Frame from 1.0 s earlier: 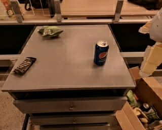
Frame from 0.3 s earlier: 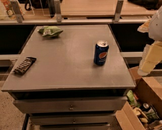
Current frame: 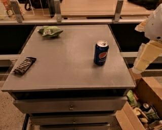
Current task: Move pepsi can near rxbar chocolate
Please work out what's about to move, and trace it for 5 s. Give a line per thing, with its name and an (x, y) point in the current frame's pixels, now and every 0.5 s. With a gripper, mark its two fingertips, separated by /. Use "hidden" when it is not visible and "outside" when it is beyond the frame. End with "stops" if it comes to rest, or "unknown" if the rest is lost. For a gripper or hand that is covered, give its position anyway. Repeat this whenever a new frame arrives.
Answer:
blue pepsi can: (101, 53) (101, 53) (101, 53) (101, 53) (101, 53) (97, 54) (95, 54) (94, 45) (93, 36) (80, 29) (62, 25)
robot gripper with yellow fingers: (135, 71)/(135, 29) (123, 67)/(128, 30) (113, 64)/(119, 33) (104, 62)/(110, 32) (95, 59)/(100, 36) (91, 55)/(93, 42) (90, 54)/(91, 43) (89, 45)/(90, 33) (88, 36)/(88, 23) (73, 29)/(74, 15) (53, 26)/(52, 11)

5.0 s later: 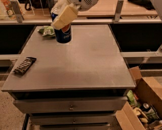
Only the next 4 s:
blue pepsi can: (62, 25) (59, 27) (54, 32) (48, 40) (40, 48) (37, 49) (36, 47) (37, 50) (38, 55)
robot gripper with yellow fingers: (53, 26)/(52, 11) (50, 27)/(50, 12) (46, 33)/(46, 19) (39, 41)/(40, 27) (32, 48)/(31, 35) (29, 49)/(28, 37) (28, 47)/(28, 35) (29, 51)/(29, 37) (30, 57)/(31, 41)

